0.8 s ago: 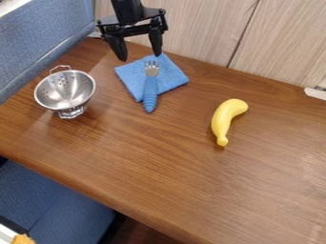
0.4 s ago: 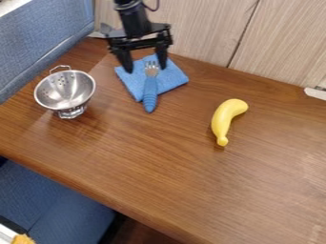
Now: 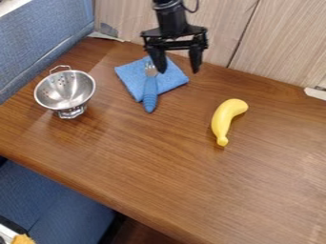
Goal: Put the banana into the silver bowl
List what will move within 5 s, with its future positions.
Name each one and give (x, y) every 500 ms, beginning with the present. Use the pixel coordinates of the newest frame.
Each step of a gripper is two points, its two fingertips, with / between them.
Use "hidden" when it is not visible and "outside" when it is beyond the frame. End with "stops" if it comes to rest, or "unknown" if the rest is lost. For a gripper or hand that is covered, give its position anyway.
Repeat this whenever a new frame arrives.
yellow banana: (225, 118) (225, 118) (225, 118) (222, 116) (221, 117) (205, 92) (145, 63) (102, 67) (94, 75) (85, 83) (76, 92)
black robot gripper: (162, 73)/(196, 73) (200, 86)/(233, 91) (204, 103)/(236, 112) (208, 116)/(231, 123) (210, 120)/(231, 127) (192, 93)/(216, 99) (132, 66)/(157, 69) (89, 74)/(114, 71) (80, 84)/(108, 80) (71, 94)/(102, 88) (62, 103)/(95, 97)

